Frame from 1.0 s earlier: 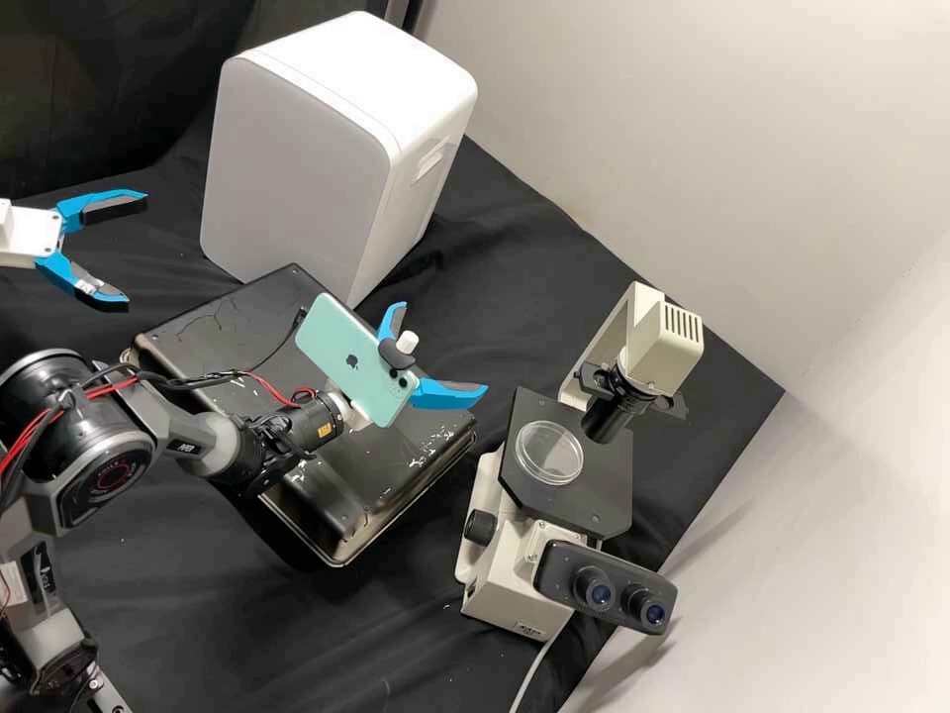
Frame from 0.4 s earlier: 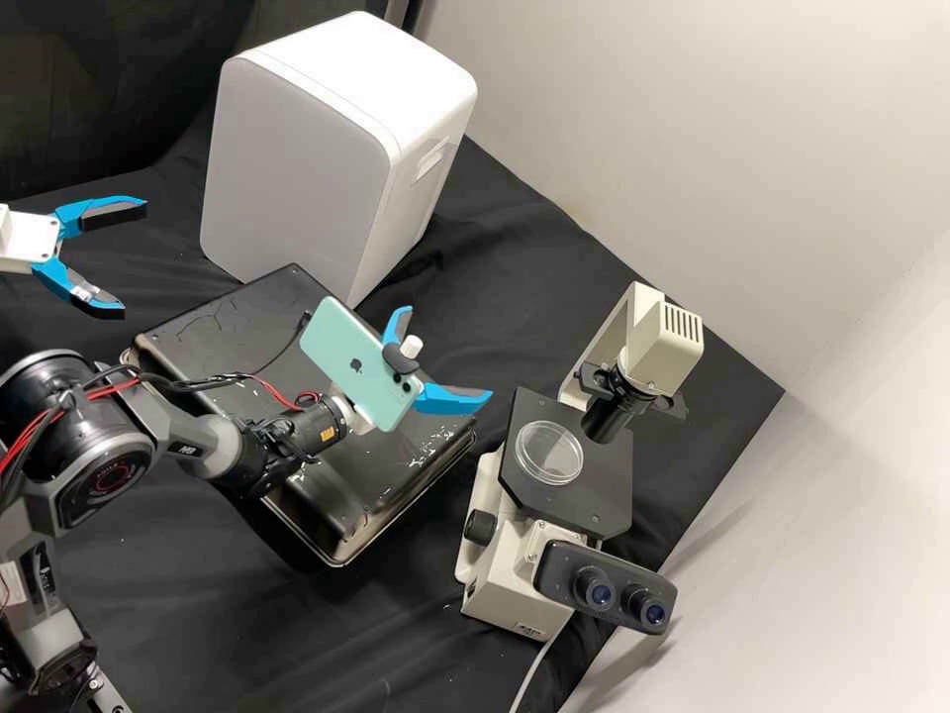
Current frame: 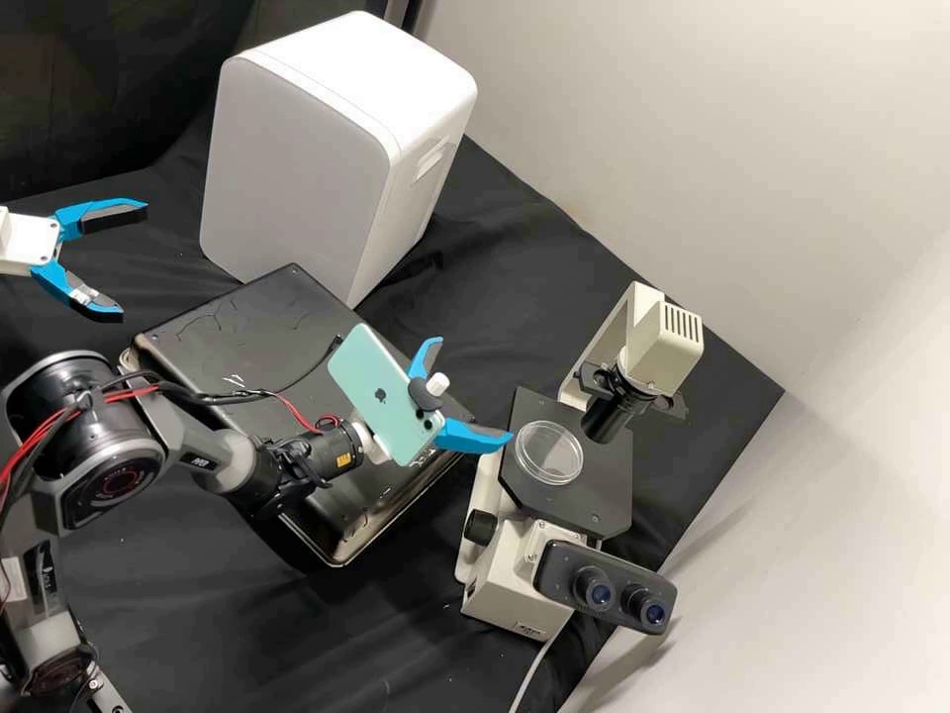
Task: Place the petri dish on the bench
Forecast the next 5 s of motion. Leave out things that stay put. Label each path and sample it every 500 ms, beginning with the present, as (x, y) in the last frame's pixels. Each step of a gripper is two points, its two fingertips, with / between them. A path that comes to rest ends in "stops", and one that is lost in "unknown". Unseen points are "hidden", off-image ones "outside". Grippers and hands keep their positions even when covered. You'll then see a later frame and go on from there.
clear petri dish: (549, 452) (549, 452) (549, 452) (549, 452) (549, 452) (549, 452) (549, 452) (550, 452) (552, 453) (552, 453) (531, 446)
right gripper: (442, 339)/(514, 435) (469, 364)/(533, 468) (491, 371)/(554, 478) (504, 376)/(565, 477) (514, 382)/(573, 483) (532, 391)/(593, 492) (543, 392)/(604, 494) (544, 393)/(604, 492) (551, 398)/(603, 485) (554, 400)/(603, 483) (533, 393)/(581, 474)

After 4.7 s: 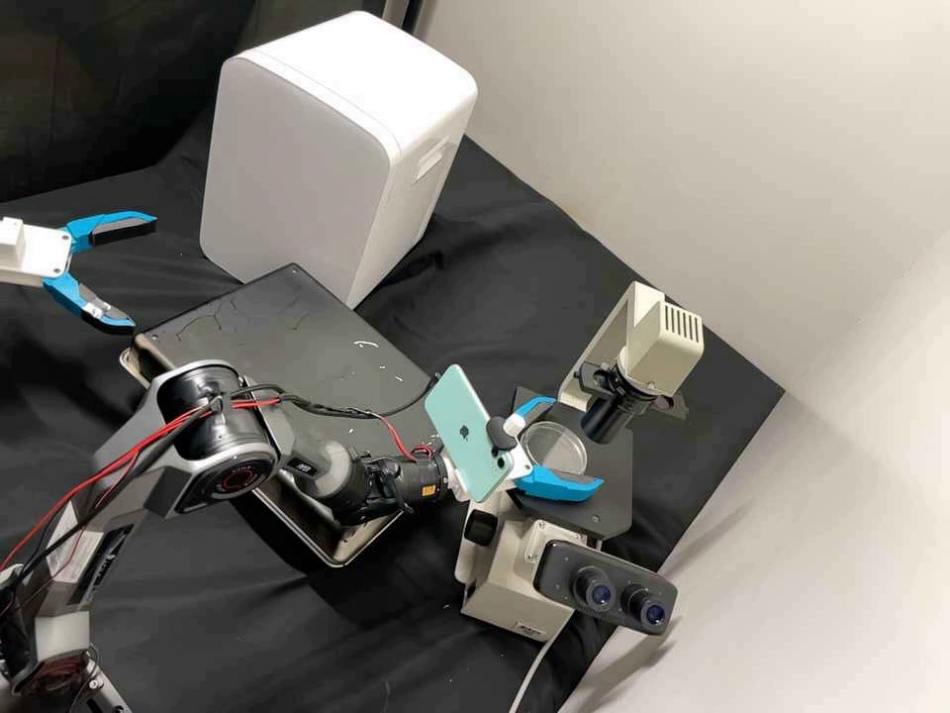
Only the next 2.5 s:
clear petri dish: (552, 453) (513, 440) (474, 426) (408, 395) (379, 377) (376, 376)
right gripper: (555, 401)/(603, 481) (515, 387)/(563, 469) (475, 373)/(524, 456) (404, 345)/(462, 419) (370, 326)/(434, 395) (367, 325)/(430, 394)

